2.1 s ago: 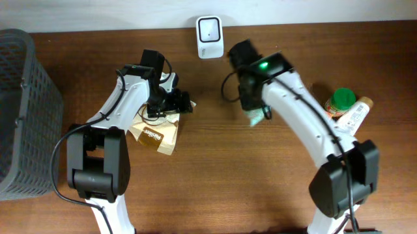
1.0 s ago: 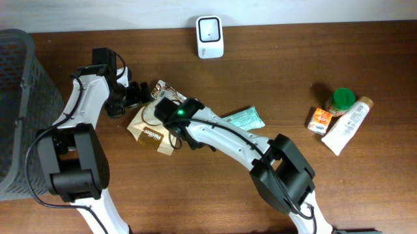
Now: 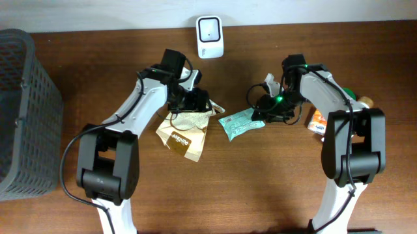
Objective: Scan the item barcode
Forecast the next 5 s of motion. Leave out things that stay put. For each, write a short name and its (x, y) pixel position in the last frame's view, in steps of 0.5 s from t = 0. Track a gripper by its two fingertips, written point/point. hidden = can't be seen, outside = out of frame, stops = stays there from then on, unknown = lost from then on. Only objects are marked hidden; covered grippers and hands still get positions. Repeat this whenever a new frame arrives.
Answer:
teal packet: (242, 124) (242, 124) (242, 124) (242, 125) (240, 125) (235, 114) (235, 86) (242, 61) (228, 33) hidden hidden
robot's left gripper: (190, 108)/(209, 107) (206, 104)/(219, 103) (227, 123)/(227, 123) (228, 124)/(228, 124) (228, 124)/(228, 124) (215, 105)/(215, 105) (127, 76)/(141, 70) (107, 83)/(134, 68) stops
robot's right gripper: (253, 119)/(265, 120) (249, 114)/(260, 115) (249, 114)/(260, 115) (245, 119)/(254, 121) (242, 119)/(246, 120) (240, 119)/(240, 119) (241, 75)/(241, 75) (244, 59)/(244, 59) (223, 43)/(224, 43) (211, 13)/(212, 13) (210, 10)/(210, 10)

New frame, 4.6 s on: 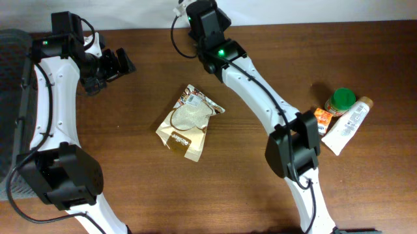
teal packet: hidden (214, 9) (213, 9) (212, 9) hidden (304, 97) (320, 114) (307, 119) stops
robot's left gripper: (107, 83)/(134, 68) (107, 83)/(134, 68) (107, 83)/(134, 68) (107, 83)/(134, 68) (107, 83)/(134, 68) (107, 83)/(134, 68) (107, 83)/(134, 68) (107, 83)/(134, 68) (107, 83)/(134, 68) (106, 81)/(133, 66) (127, 81)/(156, 71)
robot's right gripper: (211, 12)/(212, 12) (215, 11)/(215, 10) (217, 10)/(217, 10) (218, 17)/(219, 16) (265, 45)/(266, 45) (315, 100)/(315, 100) (326, 103)/(338, 108) (311, 100)/(335, 109) (243, 92)/(270, 97) (218, 123)/(223, 124) (208, 114)/(214, 115)

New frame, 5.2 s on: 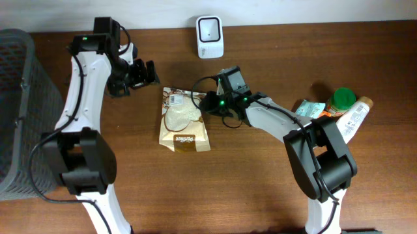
beige and brown grain pouch: (184, 120) (184, 120) (183, 121) (182, 122) (183, 119) (187, 111) (205, 93) (218, 87) (227, 95) hidden (222, 83)
robot's left gripper: (130, 91)/(158, 81) (161, 98)/(161, 98) (170, 108)/(170, 108) (173, 107)/(173, 107) (172, 107)/(172, 107) (146, 86)/(146, 86) (118, 78)/(144, 68) stops
robot's right gripper: (202, 104)/(208, 105) (207, 101)/(213, 102) (207, 104)/(213, 106) (185, 112)/(194, 115) (185, 116)/(185, 116) (189, 114)/(189, 114) (211, 80)/(211, 80) (213, 79)/(213, 79) (224, 68)/(225, 68) (226, 19)/(226, 19) (222, 66)/(223, 66)

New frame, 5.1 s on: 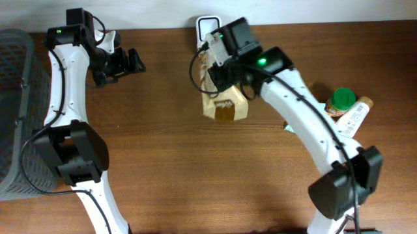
beige and brown grain pouch: (222, 83) (214, 96) (208, 110) (213, 105) (219, 100) (220, 100) (222, 100) (224, 101) (223, 100) (216, 103) (212, 103)
robot's left gripper: (118, 78)/(144, 69) (118, 78)/(144, 69) (118, 78)/(144, 69) (119, 78)/(145, 68) (158, 86)/(165, 83) (182, 92)/(183, 87) (199, 91)/(199, 89) (210, 94)/(212, 94) (209, 92)/(209, 92) (207, 92)/(207, 92) (203, 90)/(203, 90)
robot's right gripper: (216, 72)/(216, 72) (208, 84)/(208, 84) (203, 98)/(203, 98) (209, 92)/(209, 92) (215, 89)/(215, 89) (218, 88)/(218, 88) (218, 88)/(218, 88) (219, 88)/(219, 88) (218, 89)/(223, 88) (214, 88)/(219, 88) (208, 95)/(211, 94)

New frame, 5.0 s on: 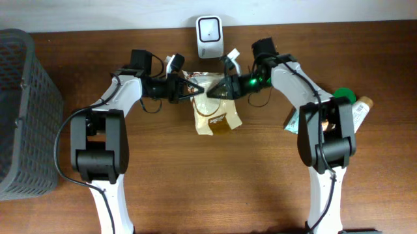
beige and brown grain pouch: (212, 103) (212, 100) (222, 100) (232, 75) (230, 66) (234, 31) (237, 22) (225, 27) (228, 30) (235, 21) (291, 96)
robot's left gripper: (203, 90)/(203, 90) (201, 90)/(201, 90) (186, 103)/(200, 95) (143, 103)/(161, 93) (120, 104)/(143, 94) stops
robot's right gripper: (208, 95)/(211, 94) (207, 93)/(208, 93) (217, 93)/(217, 93) (220, 62)/(220, 62) (223, 65)/(223, 65) (234, 23)/(234, 23) (232, 16)/(232, 16) (223, 27)/(223, 27) (228, 27)/(228, 26) (241, 9)/(241, 9) (273, 65)/(273, 65)

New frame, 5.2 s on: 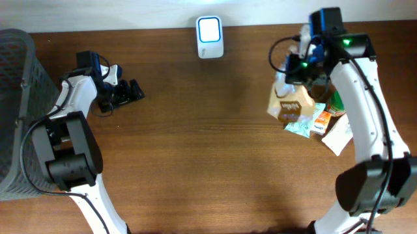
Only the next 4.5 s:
beige and brown grain pouch: (291, 96) (294, 105) stops
robot's left gripper: (117, 104)/(141, 95) (117, 104)/(141, 95) (117, 104)/(141, 95) (117, 104)/(141, 95) (117, 104)/(141, 95) (117, 104)/(141, 95) (117, 104)/(141, 95) (117, 104)/(141, 95) (111, 84)/(139, 77) (80, 94)/(121, 94)
robot's right gripper: (290, 80)/(290, 80) (313, 108)/(328, 115) (320, 89)/(343, 97) (320, 135)/(363, 144) (329, 142)/(378, 147) (287, 140)/(323, 134) (281, 145)/(315, 140) stops

